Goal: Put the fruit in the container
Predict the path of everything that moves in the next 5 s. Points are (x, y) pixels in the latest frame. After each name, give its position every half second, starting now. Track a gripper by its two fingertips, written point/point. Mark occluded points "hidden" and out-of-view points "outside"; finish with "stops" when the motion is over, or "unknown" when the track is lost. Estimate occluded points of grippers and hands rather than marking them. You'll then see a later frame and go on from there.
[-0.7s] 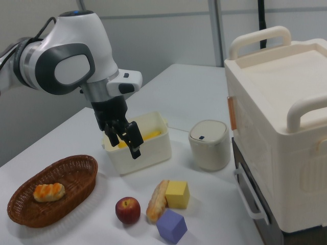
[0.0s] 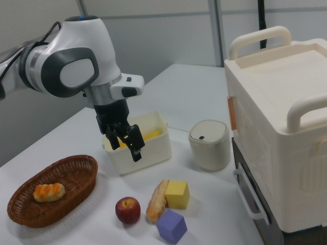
red apple: (128, 210) (128, 210) (128, 210) (128, 210) (126, 211) (126, 189) (126, 167) (133, 156) (142, 148) (149, 142) (152, 140)
gripper: (138, 159)/(118, 149) (132, 168)/(112, 159) (131, 191)/(111, 183) (131, 208)/(112, 200) (133, 213)/(113, 205) (132, 213)/(116, 206) (133, 181)/(116, 176) (127, 133)/(110, 130) (130, 124)/(112, 123) (137, 120)/(117, 118) (149, 145)/(128, 139)

